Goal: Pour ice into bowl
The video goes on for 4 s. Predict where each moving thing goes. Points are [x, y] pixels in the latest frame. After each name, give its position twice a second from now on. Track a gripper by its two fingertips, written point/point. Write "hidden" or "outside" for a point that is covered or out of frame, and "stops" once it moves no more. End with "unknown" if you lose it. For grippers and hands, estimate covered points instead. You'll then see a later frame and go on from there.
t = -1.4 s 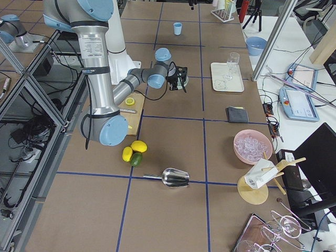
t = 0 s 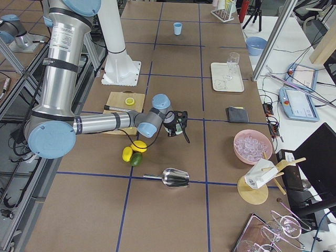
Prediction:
robot's left gripper: outside/[194, 1] outside/[194, 1] outside outside stops
robot's right gripper: [175, 132]/[175, 133] [176, 126]/[175, 138] [180, 138]/[180, 153] [174, 154]/[176, 171] [174, 151]/[176, 169] [180, 149]/[182, 166] [180, 149]/[182, 167] [181, 149]/[183, 167] [184, 146]/[186, 164]

